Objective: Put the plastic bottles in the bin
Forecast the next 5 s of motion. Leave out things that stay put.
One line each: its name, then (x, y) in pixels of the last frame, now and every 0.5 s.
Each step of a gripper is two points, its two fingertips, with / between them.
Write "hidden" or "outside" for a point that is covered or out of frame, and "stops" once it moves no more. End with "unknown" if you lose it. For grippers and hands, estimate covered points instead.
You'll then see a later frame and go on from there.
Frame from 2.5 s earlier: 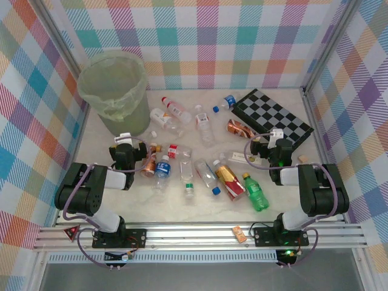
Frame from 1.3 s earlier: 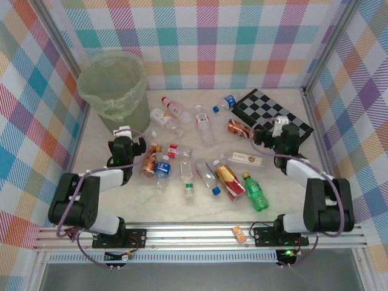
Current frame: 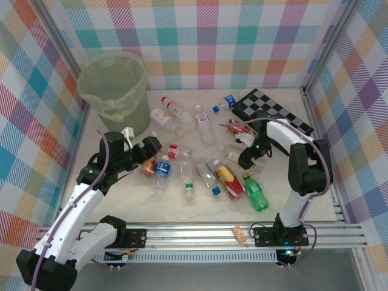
clear bottle with cream label: (241, 157) (243, 153) (241, 135) (216, 127) (206, 133) (203, 126) (188, 99) (122, 67) (111, 75) hidden hidden
robot's left gripper: (146, 154)/(160, 144) (146, 152)/(160, 142) (152, 147)/(163, 135) (186, 139)/(199, 130) (199, 132)/(209, 125) (203, 128)/(210, 123) (186, 97)/(193, 93) (106, 59)/(115, 52) (95, 61)/(106, 56) (112, 87)/(122, 85) (112, 91)/(127, 87)
robot's right gripper: (244, 167)/(255, 155) (245, 165)/(253, 157) (246, 148)/(253, 142) (216, 144)/(222, 139) (207, 149)/(212, 145) (206, 149)/(214, 144) (224, 130)/(243, 123) (231, 144)/(251, 144) (239, 156)/(261, 159) (249, 173)/(273, 178) (251, 188)/(273, 194)

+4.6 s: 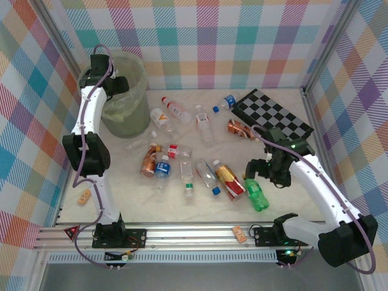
green bottle with yellow cap: (255, 193) (255, 193) (256, 192) (259, 185) (250, 165) (231, 143) (220, 141) (215, 144) (216, 141) (202, 125) (180, 100)
robot's left gripper: (113, 89)/(123, 86) (112, 91)/(128, 87) (110, 83)/(127, 79) (97, 86)/(116, 80) (149, 132)/(165, 128) (197, 153)/(212, 157) (206, 154)/(220, 157) (207, 146)/(222, 148) (212, 147)/(221, 148) (212, 147)/(221, 148) (209, 136)/(218, 138)
robot's right gripper: (251, 177)/(275, 182) (251, 190)/(272, 195) (249, 191)/(267, 195) (251, 188)/(264, 192) (246, 163)/(256, 168) (220, 140)/(225, 147) (215, 138)/(219, 144) (210, 143)/(215, 149) (209, 139)/(214, 145) (210, 134)/(218, 144) (233, 122)/(242, 132)

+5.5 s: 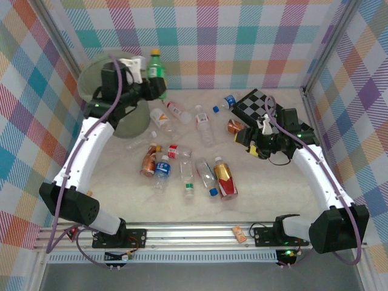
green bottle with yellow cap: (157, 75) (113, 57) (119, 78) (121, 88) (119, 92) (116, 95) hidden (115, 95) stops
red and gold bottle: (225, 179) (225, 179) (225, 179) (225, 179) (225, 179) (225, 179) (223, 178) (218, 166) (210, 144) (204, 140) (199, 140)
robot's left gripper: (154, 83)/(165, 82) (109, 62)/(119, 58) (119, 87)/(129, 83) (119, 98)/(135, 93) (116, 92)/(135, 87) (104, 78)/(127, 73) (141, 105)/(160, 103) (162, 130)/(177, 126) (186, 136)/(198, 131) (194, 135)/(204, 131) (195, 133)/(201, 130)
robot's right gripper: (235, 141)/(246, 149) (236, 151)/(249, 159) (240, 159)/(253, 166) (240, 161)/(253, 167) (233, 169)/(250, 173) (223, 188)/(242, 186) (219, 190)/(233, 189) (224, 185)/(237, 184) (209, 159)/(220, 158) (194, 156)/(202, 155) (193, 156)/(202, 155)

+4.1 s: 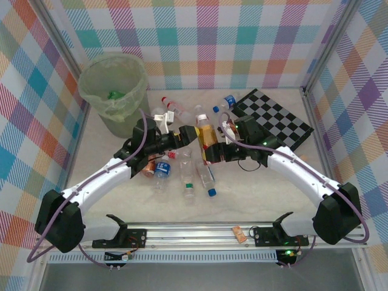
red and gold bottle: (208, 140) (203, 140) (197, 140) (188, 124) (143, 78) (122, 70) (115, 71) hidden hidden hidden hidden
robot's left gripper: (187, 137)/(199, 132) (195, 134)/(203, 130) (195, 133)/(201, 130) (189, 122)/(196, 119) (135, 67)/(144, 63) (101, 61)/(112, 54) (110, 77)/(121, 73) (117, 97)/(127, 94) (116, 97)/(132, 93) (108, 82)/(128, 77) (121, 78)/(142, 74)
robot's right gripper: (205, 156)/(215, 155) (194, 156)/(202, 155) (192, 155)/(203, 154) (211, 146)/(225, 142) (220, 155)/(236, 153) (224, 161)/(241, 159) (227, 162)/(244, 161) (227, 163)/(246, 162) (229, 163)/(249, 162) (217, 178)/(235, 172) (201, 182)/(217, 176)

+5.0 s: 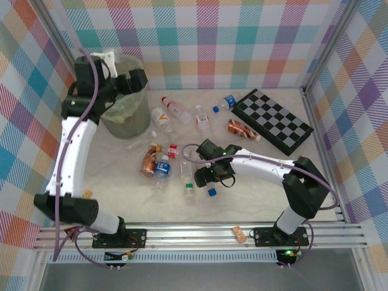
clear bottle with blue cap: (206, 176) (207, 174) (217, 160) (221, 150) (217, 149) (217, 149) (215, 146) (188, 108) (152, 77) (120, 66) (112, 73)
robot's left gripper: (121, 79)/(142, 74) (133, 115)/(153, 111) (158, 126)/(175, 119) (197, 136)/(210, 129) (214, 147)/(223, 141) (217, 146)/(222, 142) (215, 145)/(221, 142) (192, 102)/(197, 100) (138, 65)/(143, 61) (104, 61)/(107, 55) (109, 73)/(116, 68)
robot's right gripper: (201, 182)/(217, 176) (202, 182)/(212, 179) (217, 161)/(226, 160) (218, 158)/(223, 157) (215, 154)/(220, 154) (214, 155)/(221, 154) (219, 156)/(231, 154) (223, 157)/(237, 156) (226, 161)/(241, 161) (227, 163)/(242, 162) (227, 164)/(242, 164)

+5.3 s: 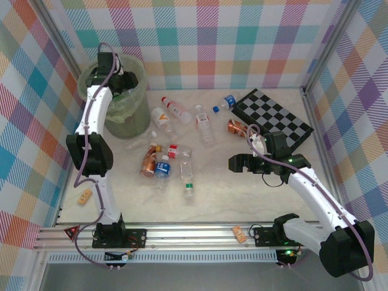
brown coffee bottle: (242, 130) (242, 130) (242, 130) (242, 130) (242, 130) (242, 130) (242, 130) (243, 130) (243, 130) (242, 131) (228, 133)
robot's left gripper: (126, 84)/(133, 81) (126, 100)/(140, 96) (122, 97)/(140, 92) (118, 91)/(138, 86) (114, 86)/(135, 81) (106, 86)/(128, 79) (138, 139)/(155, 131) (147, 145)/(161, 135) (149, 143)/(162, 133) (148, 143)/(162, 133) (156, 138)/(164, 127)
robot's right gripper: (229, 165)/(244, 165) (229, 166)/(245, 167) (230, 165)/(247, 166) (234, 161)/(253, 164) (239, 148)/(260, 149) (241, 138)/(258, 126) (244, 138)/(256, 124) (240, 140)/(251, 127) (242, 148)/(253, 137) (246, 148)/(252, 143) (242, 144)/(247, 141)

